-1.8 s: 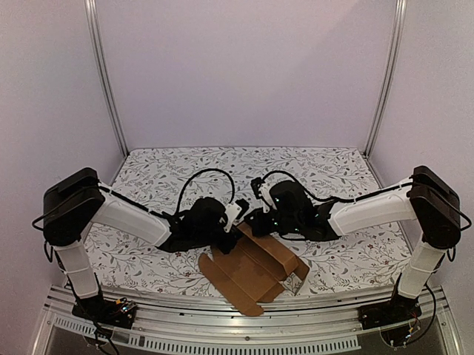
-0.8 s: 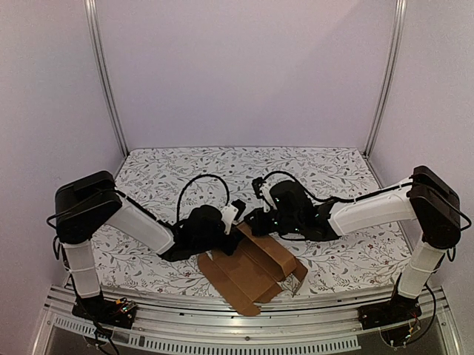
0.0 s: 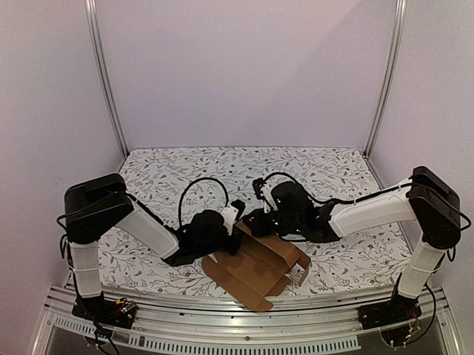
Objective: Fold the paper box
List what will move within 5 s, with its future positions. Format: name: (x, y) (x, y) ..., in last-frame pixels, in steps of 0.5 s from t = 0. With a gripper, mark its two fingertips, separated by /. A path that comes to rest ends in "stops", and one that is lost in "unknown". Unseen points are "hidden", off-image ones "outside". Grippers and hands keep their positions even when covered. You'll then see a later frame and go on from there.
brown cardboard box: (256, 263) (255, 262) (250, 255) (245, 250) stops
robot's left gripper: (244, 229)/(245, 229) (244, 229)/(244, 230) (232, 221)/(233, 221) (218, 221)/(225, 224) (211, 217)/(224, 222) (201, 214)/(216, 220) (210, 196)/(224, 201) (213, 203)/(226, 206) (203, 211)/(216, 215) (194, 226)/(208, 231) (213, 223)/(226, 228)
robot's right gripper: (244, 222)/(244, 222) (245, 221)/(245, 221) (257, 214)/(259, 213) (273, 210)/(279, 209) (283, 207)/(291, 205) (293, 213)/(303, 211) (299, 227)/(310, 225) (295, 240)/(306, 238) (290, 231)/(294, 230) (287, 221)/(290, 219) (289, 211)/(300, 207)

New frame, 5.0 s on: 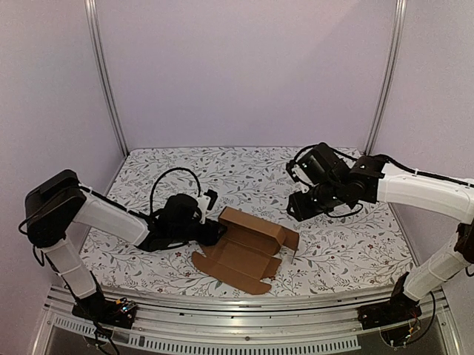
brown cardboard box: (244, 248) (244, 248) (244, 248) (244, 248) (243, 248) (236, 239) (228, 239) (228, 242) (229, 243) (231, 243) (232, 240)
robot's left gripper: (213, 223)/(226, 228) (220, 219)/(229, 223) (221, 220)/(229, 223) (220, 221)/(225, 223) (222, 222)/(223, 223) (211, 213)/(211, 213) (197, 221)/(198, 221) (197, 225)/(198, 225) (198, 226)/(199, 226) stops
robot's right gripper: (289, 211)/(300, 207) (292, 209)/(303, 205) (292, 209)/(303, 205) (292, 209)/(303, 205) (292, 208)/(303, 205) (288, 208)/(297, 206) (274, 205)/(274, 205) (267, 214)/(267, 214) (261, 217)/(261, 217) (257, 221)/(257, 221) (260, 214)/(260, 214)

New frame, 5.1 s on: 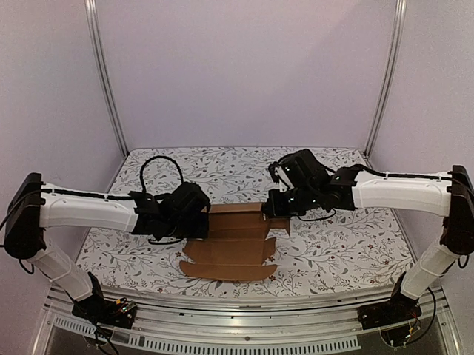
brown cardboard box: (233, 240) (237, 234) (241, 219) (241, 211) (230, 209) (216, 207) (214, 206) (214, 205) (216, 204) (218, 200) (221, 189)
robot's left gripper: (202, 226)/(202, 226) (207, 222)/(207, 222) (212, 214)/(212, 214) (214, 207)/(214, 207) (196, 204)/(197, 204) (180, 195)/(180, 195) (175, 192)/(176, 192) (176, 192)/(177, 192) (178, 192)/(179, 192) (185, 191)/(185, 191) (196, 184)/(196, 184)
robot's right gripper: (263, 211)/(263, 211) (279, 207)/(279, 207) (295, 204)/(295, 204) (293, 203)/(293, 203) (280, 199)/(286, 193) (259, 202)/(273, 201) (249, 202)/(262, 205) (247, 201)/(253, 203) (254, 208)/(254, 208) (252, 204)/(252, 204) (248, 192)/(248, 192)

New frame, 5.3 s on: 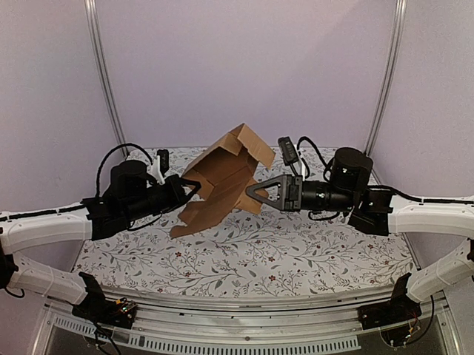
brown cardboard box: (223, 181) (222, 193) (221, 205) (221, 212) (221, 216) (219, 214) (217, 213) stops
robot's left gripper: (199, 186)/(199, 185) (196, 189)/(196, 189) (191, 191)/(191, 191) (193, 196)/(193, 196) (195, 200)/(196, 200) (194, 198)/(194, 198) (188, 201)/(189, 200) (186, 202)/(187, 202) (185, 204)/(186, 203) (186, 207)/(187, 207) (188, 207)/(188, 207)
robot's right gripper: (248, 191)/(249, 192) (265, 197)/(273, 193) (288, 187)/(297, 174) (272, 189)/(280, 175) (260, 197)/(267, 185) (252, 197)/(261, 187) (247, 199)/(258, 190) (240, 198)/(249, 192) (237, 196)/(248, 191) (238, 192)/(245, 189) (236, 189)/(243, 187)

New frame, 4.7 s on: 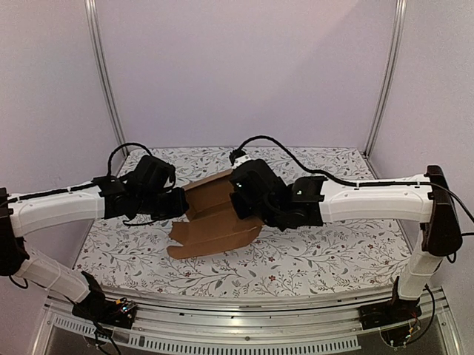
brown cardboard box: (215, 213) (214, 212) (213, 212) (214, 213) (215, 212) (216, 213) (216, 214) (217, 219) (219, 219) (222, 220) (229, 224)
robot's left gripper: (187, 207)/(188, 207) (187, 209)/(187, 209) (186, 210)/(186, 210) (187, 210)/(188, 210) (188, 211)/(189, 210) (189, 211)/(190, 211) (190, 210)/(190, 210) (189, 210)/(189, 210) (189, 211)/(191, 211) (185, 213)/(199, 209) (169, 214)/(187, 211)
robot's right gripper: (238, 191)/(244, 188) (235, 191)/(242, 188) (240, 188)/(240, 188) (234, 188)/(241, 185) (238, 180)/(238, 180) (235, 173)/(235, 173) (229, 180)/(239, 175) (239, 195)/(246, 191) (245, 190)/(245, 190) (245, 188)/(245, 188) (251, 196)/(252, 196)

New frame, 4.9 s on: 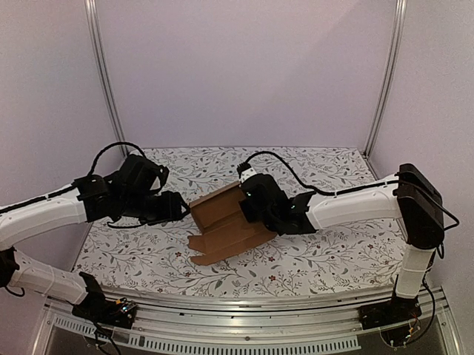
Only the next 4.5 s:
brown cardboard box: (229, 222) (226, 242) (222, 252) (222, 257) (224, 259) (226, 258) (225, 257) (224, 256) (226, 260) (227, 264)
robot's left gripper: (171, 214)/(189, 211) (172, 201)/(190, 200) (201, 201)/(213, 200) (220, 212)/(221, 212) (226, 217)/(226, 217) (229, 222)/(229, 222) (230, 222)/(230, 222) (230, 222)/(231, 222) (219, 195)/(220, 195) (231, 223)/(231, 223)
robot's right gripper: (251, 193)/(251, 193) (237, 209)/(237, 209) (225, 216)/(225, 215) (226, 222)/(227, 221) (229, 224)/(229, 223) (231, 222)/(233, 221) (232, 222)/(233, 222) (235, 222)/(236, 222) (236, 225)/(237, 225) (234, 229)/(235, 228)

